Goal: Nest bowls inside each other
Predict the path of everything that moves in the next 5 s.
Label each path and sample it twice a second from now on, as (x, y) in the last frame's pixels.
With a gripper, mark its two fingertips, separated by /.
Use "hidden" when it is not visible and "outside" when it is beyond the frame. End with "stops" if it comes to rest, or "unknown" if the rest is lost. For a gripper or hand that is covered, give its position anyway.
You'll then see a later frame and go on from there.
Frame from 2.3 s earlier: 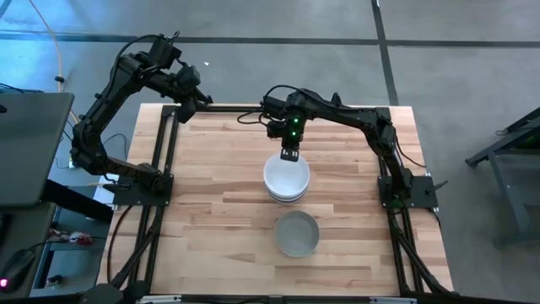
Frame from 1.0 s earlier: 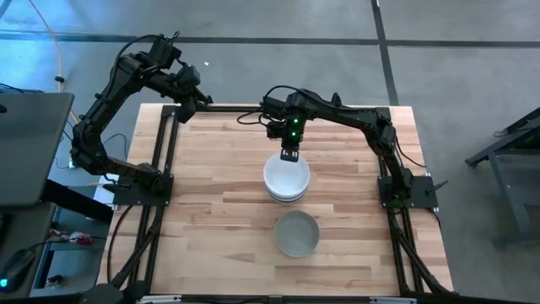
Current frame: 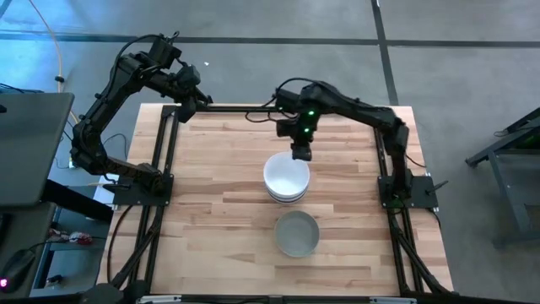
robot's left gripper: (208, 101)/(209, 108) (208, 101)/(209, 108) (211, 105)/(211, 112) (214, 110)/(215, 117) (223, 122)/(222, 130) stops
robot's right gripper: (293, 159)/(293, 156) (302, 171)/(302, 166) (303, 193)/(306, 187) (306, 229)/(308, 223) (328, 230)/(329, 225) (317, 222)/(319, 217) (311, 214)/(313, 210) (313, 217)/(316, 212) (311, 221)/(313, 216) (313, 220)/(313, 219) (316, 220)/(316, 220)

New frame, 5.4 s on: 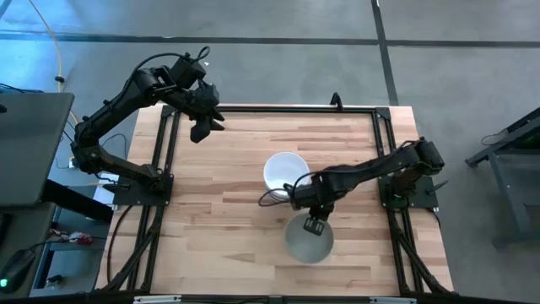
gray bowl: (309, 238) (301, 210) (293, 181) (288, 172) (287, 174) stops
robot's left gripper: (224, 121)/(224, 129) (224, 121)/(224, 129) (224, 121)/(223, 129) (223, 122)/(222, 130) (223, 122)/(222, 130) (223, 122)/(222, 130) (222, 127)/(222, 135) (236, 131)/(232, 140) (241, 130)/(238, 143) (242, 116)/(243, 129) (230, 114)/(233, 125)
robot's right gripper: (317, 216)/(317, 216) (311, 176)/(311, 176) (304, 148)/(304, 148) (298, 151)/(298, 151) (297, 155)/(297, 155) (293, 159)/(295, 156) (290, 158)/(293, 153) (294, 160)/(292, 152) (321, 153)/(318, 143) (341, 134)/(342, 124) (335, 131)/(337, 122)

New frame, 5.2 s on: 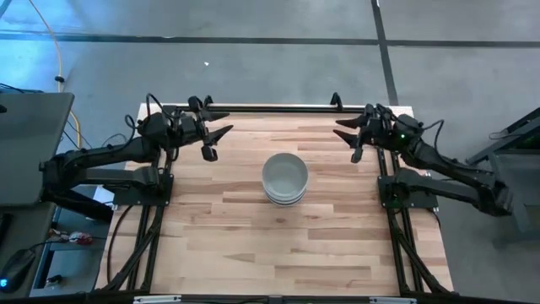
robot's left gripper: (230, 114)/(233, 124) (229, 117)/(233, 127) (232, 126)/(235, 136) (243, 136)/(245, 146) (222, 123)/(226, 134) (209, 115)/(213, 126) (201, 111)/(205, 121) (201, 112)/(205, 122) (203, 112)/(207, 122) stops
robot's right gripper: (333, 129)/(335, 122) (335, 132)/(337, 126) (331, 154)/(331, 146) (324, 162)/(325, 155) (338, 153)/(340, 145) (361, 143)/(361, 135) (389, 141)/(386, 133) (409, 142)/(403, 134) (379, 167)/(375, 158) (376, 172)/(372, 163) (368, 171)/(366, 162)

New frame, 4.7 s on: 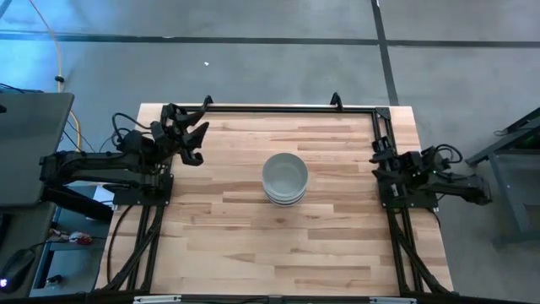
robot's left gripper: (205, 112)/(208, 122) (208, 112)/(212, 122) (208, 112)/(212, 122) (208, 113)/(212, 123) (208, 113)/(212, 123) (209, 114)/(213, 124) (210, 115)/(213, 125) (211, 116)/(214, 126) (224, 129)/(226, 139) (211, 131)/(214, 141) (195, 128)/(199, 136)
robot's right gripper: (371, 170)/(368, 161) (359, 168)/(357, 160) (345, 166)/(344, 159) (338, 164)/(340, 157) (337, 172)/(337, 165) (337, 177)/(337, 170) (337, 181)/(337, 173) (337, 177)/(337, 169) (338, 186)/(337, 178) stops

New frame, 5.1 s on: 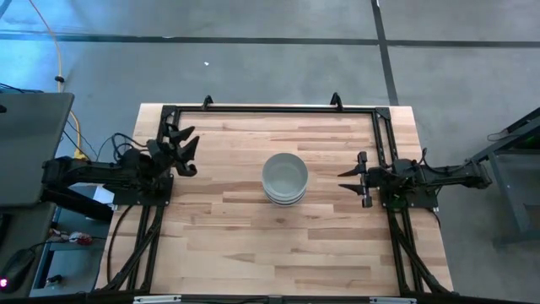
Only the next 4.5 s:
robot's left gripper: (195, 128)/(200, 136) (215, 145)/(218, 154) (223, 158)/(223, 167) (197, 150)/(198, 161) (200, 153)/(200, 163) (202, 155)/(202, 165) (210, 160)/(210, 169) (213, 166)/(213, 175) (213, 171)/(212, 181) (213, 173)/(211, 183)

